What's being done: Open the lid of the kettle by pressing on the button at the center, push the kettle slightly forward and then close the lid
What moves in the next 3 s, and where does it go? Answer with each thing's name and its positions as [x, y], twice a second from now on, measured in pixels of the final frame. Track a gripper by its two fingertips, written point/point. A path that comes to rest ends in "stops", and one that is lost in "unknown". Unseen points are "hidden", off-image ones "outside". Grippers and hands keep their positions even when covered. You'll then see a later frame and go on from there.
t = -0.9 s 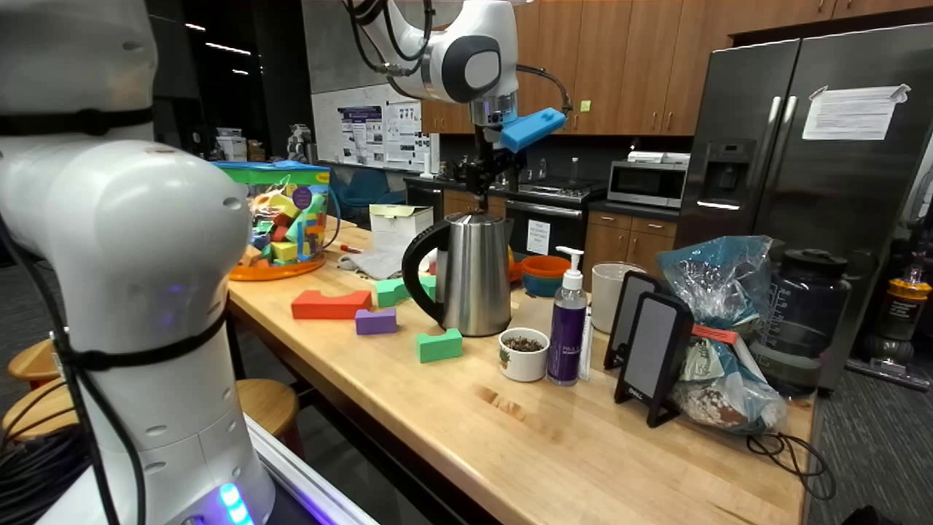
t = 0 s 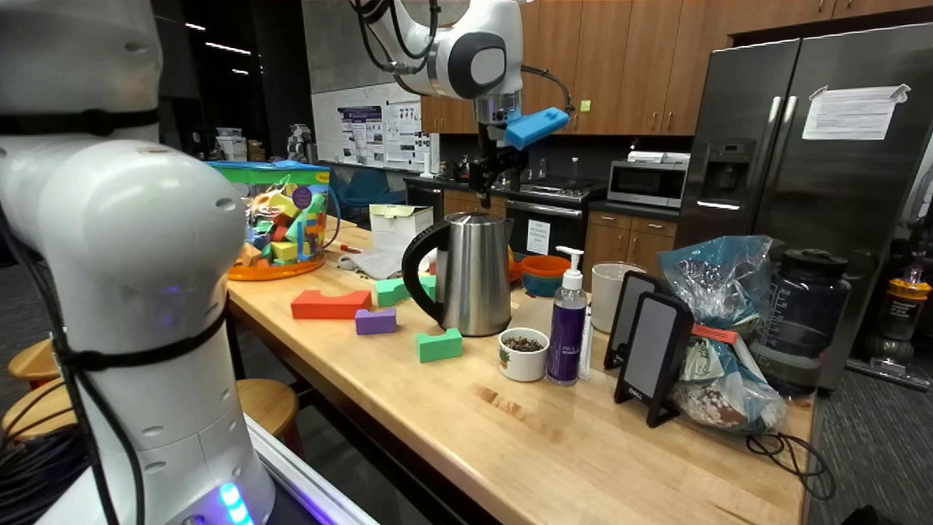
gripper: [514, 192]/[487, 207] [515, 156]/[488, 174] [512, 150]/[483, 164] [525, 167]/[496, 178] [530, 201]/[504, 212] [563, 212]/[539, 231] [569, 221]/[548, 242]

